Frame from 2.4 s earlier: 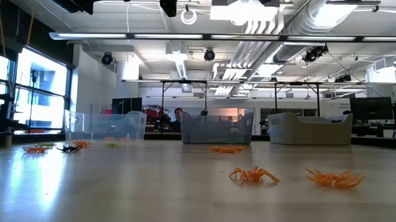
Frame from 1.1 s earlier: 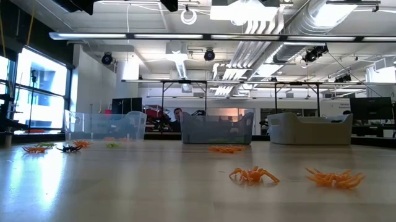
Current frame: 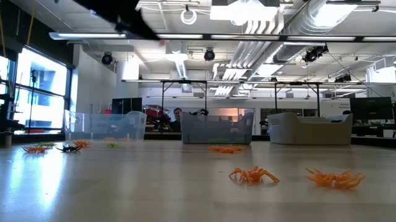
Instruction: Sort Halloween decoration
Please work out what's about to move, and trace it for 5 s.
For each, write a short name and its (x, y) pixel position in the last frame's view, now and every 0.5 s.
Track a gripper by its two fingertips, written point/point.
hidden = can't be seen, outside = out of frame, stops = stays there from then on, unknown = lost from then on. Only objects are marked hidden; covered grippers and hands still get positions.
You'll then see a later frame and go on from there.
orange toy spider: (161, 42) (127, 86) (105, 123) (103, 139) stops
robot's left gripper: (156, 41)/(156, 41) (101, 92)/(101, 92) (108, 116)/(108, 116) (107, 117)/(111, 117) (118, 109)/(123, 109) (132, 98)/(137, 97) (143, 86)/(148, 84) (145, 82)/(150, 80) (150, 75)/(155, 71) (153, 72)/(158, 68) (166, 59)/(167, 52)
robot's right gripper: outside (283, 26)/(290, 38) (284, 25)/(290, 37) (286, 28)/(291, 39) (302, 28)/(302, 41) (293, 30)/(295, 44) stops

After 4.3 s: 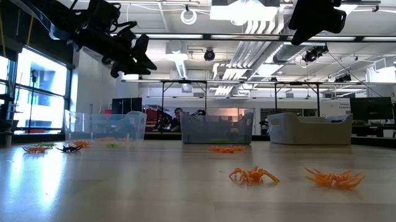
robot's left gripper: (151, 72)/(157, 69) (158, 70)/(162, 65) (172, 40)/(170, 29) (169, 39)/(163, 24) (194, 93)/(191, 85) (231, 104)/(230, 101) (231, 132)/(233, 131) (227, 143)/(228, 144) (228, 156)/(229, 158) (231, 154)/(232, 154) (234, 143)/(234, 143)

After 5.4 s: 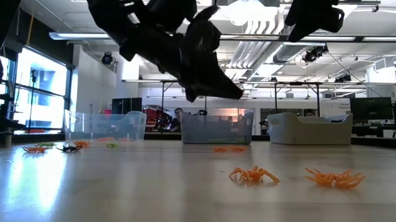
orange toy spider: hidden (194, 84) (144, 96) (134, 101) (128, 110) (129, 123) (130, 131) (131, 139) stops
robot's left gripper: (242, 95)/(242, 95) (190, 87)/(190, 87) (142, 99)/(143, 99) (130, 102)/(131, 102) (123, 111)/(124, 111) (130, 121)/(132, 121) (134, 107)/(137, 106) (140, 64)/(142, 61) (157, 29)/(157, 23) (164, 20)/(164, 14) (164, 21)/(164, 16)

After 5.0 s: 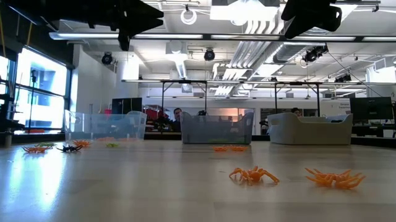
robot's left gripper: (164, 21)/(164, 16) (164, 20)/(164, 14) (166, 37)/(166, 30) (165, 57)/(164, 51) (170, 70)/(168, 63) (214, 92)/(213, 88) (223, 114)/(223, 113) (220, 119)/(221, 120) (222, 148)/(225, 151) (222, 154)/(227, 155) (223, 155)/(224, 155)

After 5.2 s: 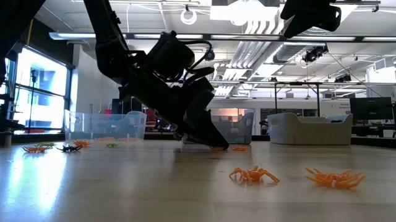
orange toy spider: (217, 147) (215, 143) (204, 110) (149, 78) (126, 87) (110, 102) (106, 120) (107, 130) (110, 138) stops
robot's left gripper: (223, 156)/(223, 156) (226, 141)/(226, 141) (214, 107)/(214, 107) (157, 76)/(157, 76) (122, 87)/(122, 87) (116, 99)/(116, 99) (111, 124)/(111, 124) (113, 126)/(114, 126) (113, 125)/(115, 125) (122, 78)/(123, 76) (149, 39)/(148, 36)

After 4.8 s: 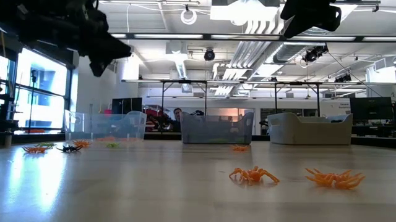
robot's left gripper: (132, 53)/(132, 50) (184, 51)/(183, 48) (219, 112)/(221, 112) (240, 128)/(243, 131) (238, 134)/(243, 136) (239, 147)/(244, 148) (237, 152)/(244, 153) (235, 144)/(241, 145) (238, 145)/(244, 147) (237, 148)/(242, 149) (240, 150)/(240, 150)

